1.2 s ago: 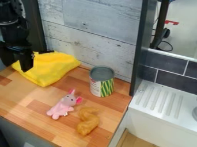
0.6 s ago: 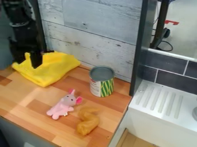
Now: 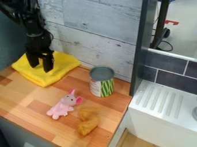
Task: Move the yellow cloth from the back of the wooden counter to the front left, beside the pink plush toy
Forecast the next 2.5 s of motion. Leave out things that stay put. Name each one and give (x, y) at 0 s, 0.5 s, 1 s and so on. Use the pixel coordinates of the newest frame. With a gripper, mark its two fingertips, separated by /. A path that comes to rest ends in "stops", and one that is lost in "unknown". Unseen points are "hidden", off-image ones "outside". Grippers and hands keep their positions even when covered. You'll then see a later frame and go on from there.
yellow cloth: (46, 67) (43, 69) (32, 80) (19, 91) (18, 94) (19, 95)
black robot gripper: (34, 67)/(48, 72) (33, 74)/(47, 79) (20, 84)/(33, 90) (4, 95)/(18, 101) (1, 94)/(16, 99) (0, 80)/(13, 84)

